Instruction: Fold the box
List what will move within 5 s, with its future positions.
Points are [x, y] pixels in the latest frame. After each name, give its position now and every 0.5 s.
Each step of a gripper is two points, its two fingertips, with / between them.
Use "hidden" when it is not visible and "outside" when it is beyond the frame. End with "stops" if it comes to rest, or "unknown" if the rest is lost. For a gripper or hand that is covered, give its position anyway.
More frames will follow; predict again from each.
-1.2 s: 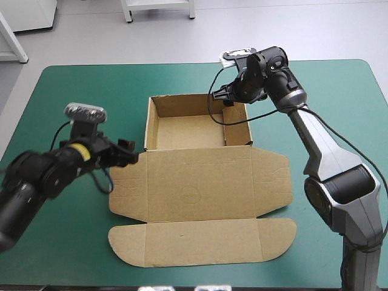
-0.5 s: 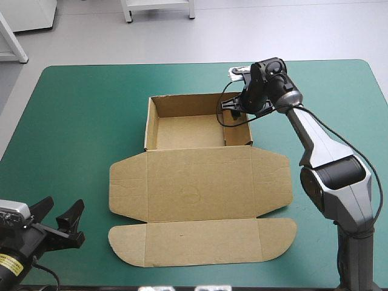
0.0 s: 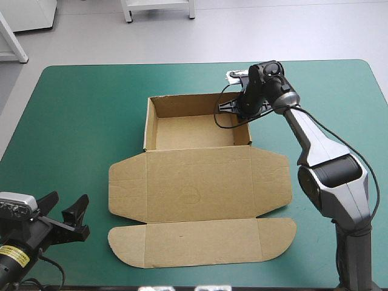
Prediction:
open brown cardboard box: [199, 180] [238, 168] [277, 155] [318, 147] [328, 151] [333, 153] stops
left gripper: [56, 193]/[86, 196] [56, 193]/[86, 196] [56, 193]/[86, 196] [56, 195]/[86, 198] [56, 196]/[86, 199] [56, 197]/[86, 200] [56, 197]/[86, 200] [56, 198]/[87, 201] [56, 195]/[87, 200] [62, 195]/[92, 199] [65, 195]/[95, 199]
right gripper: [241, 122]/[247, 121] [288, 117]/[293, 117] [334, 113]/[339, 113] [385, 115]/[387, 116] outside outside outside outside [339, 64]/[360, 72] [286, 129]/[297, 144] [245, 178]/[249, 199]

